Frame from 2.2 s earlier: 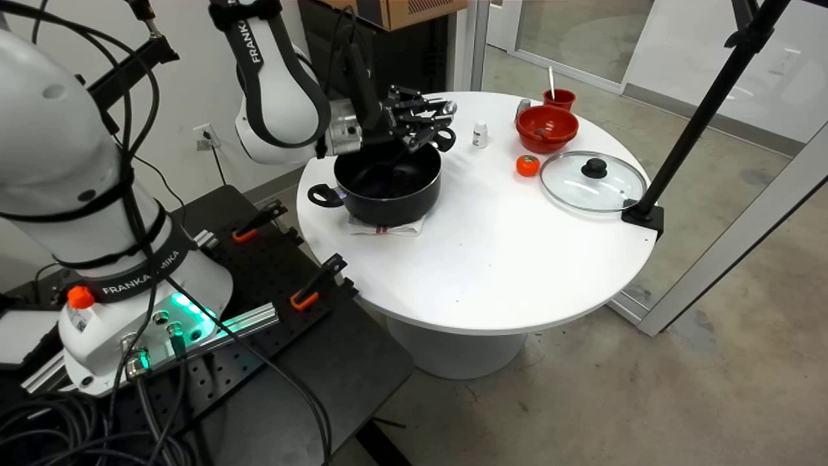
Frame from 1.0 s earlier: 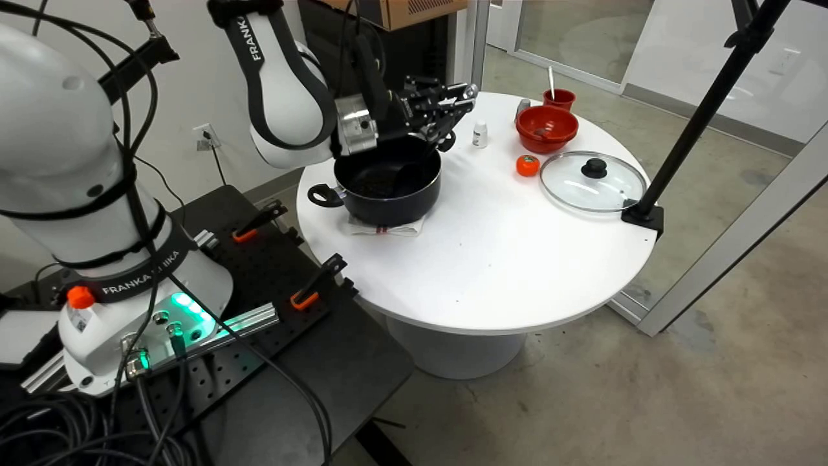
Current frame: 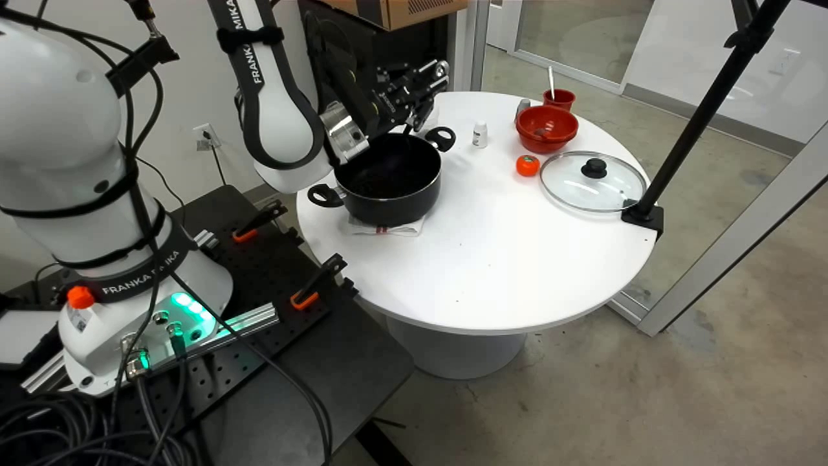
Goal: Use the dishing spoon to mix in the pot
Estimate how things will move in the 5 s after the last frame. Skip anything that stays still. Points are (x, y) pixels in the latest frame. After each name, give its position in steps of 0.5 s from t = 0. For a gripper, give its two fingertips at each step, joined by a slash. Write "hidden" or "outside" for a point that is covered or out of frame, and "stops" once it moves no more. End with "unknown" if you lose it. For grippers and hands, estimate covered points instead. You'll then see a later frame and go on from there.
black serving spoon: (409, 123) (414, 127) (419, 132) (418, 144) (417, 155) (409, 148) (408, 131) (416, 123) (446, 117) (478, 98) (508, 90)
gripper: (435, 66)/(444, 79) (425, 63)/(436, 75) (456, 79)/(466, 92) (465, 103)/(474, 115) (453, 117)/(460, 129) (439, 104)/(447, 116) (434, 72)/(443, 85) (445, 63)/(455, 76) (474, 69)/(482, 84) (520, 48)/(523, 66) (561, 48)/(556, 69)

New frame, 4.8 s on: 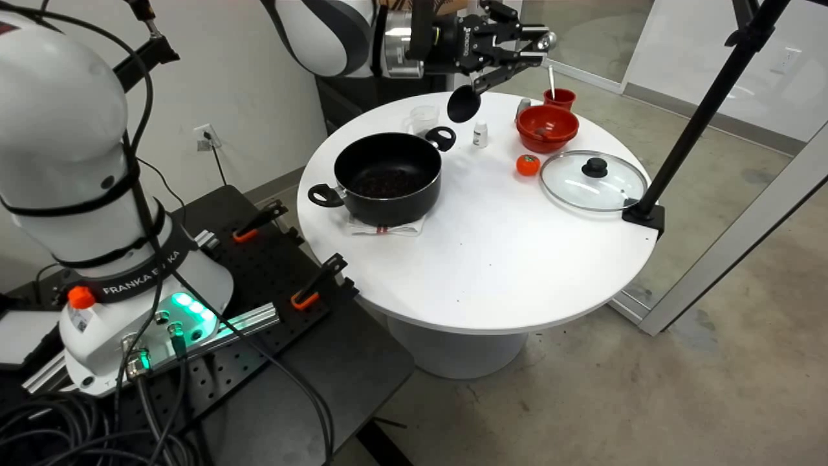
black serving spoon: (498, 78) (520, 110) (492, 144) (495, 136) (494, 154) (465, 201) (473, 214) (464, 233) (458, 247) (455, 244) (456, 232)
gripper: (545, 35)/(544, 55) (574, 89)/(563, 109) (539, 153)/(521, 166) (506, 161)/(485, 166) (480, 189)/(461, 188) (459, 206)/(441, 202) (477, 220)/(459, 217) (471, 269)/(453, 268) (474, 294)/(456, 294) (470, 296)/(454, 297) (468, 277)/(452, 276)

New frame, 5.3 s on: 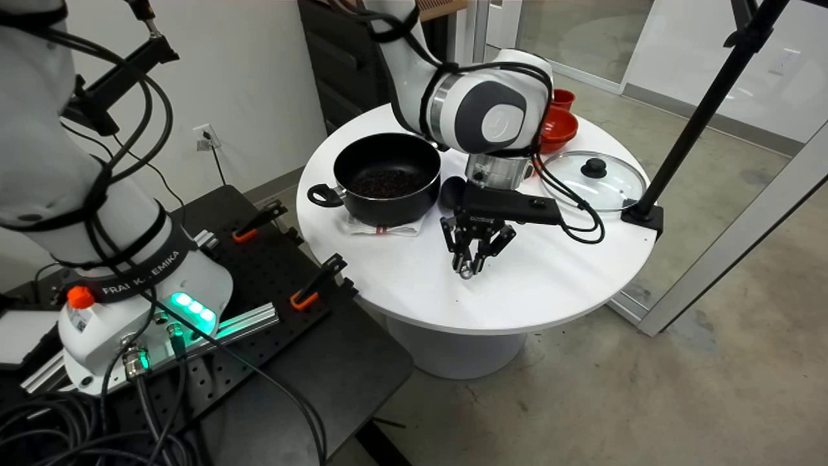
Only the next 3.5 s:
black serving spoon: (458, 227) (479, 206) (499, 201) (490, 229) (477, 243) stops
gripper: (474, 273)/(459, 272) (507, 243)/(492, 245) (532, 228)/(517, 233) (529, 265)/(515, 272) (498, 297)/(486, 305) (495, 303)/(472, 318) (496, 283)/(459, 307) (486, 219)/(445, 238)

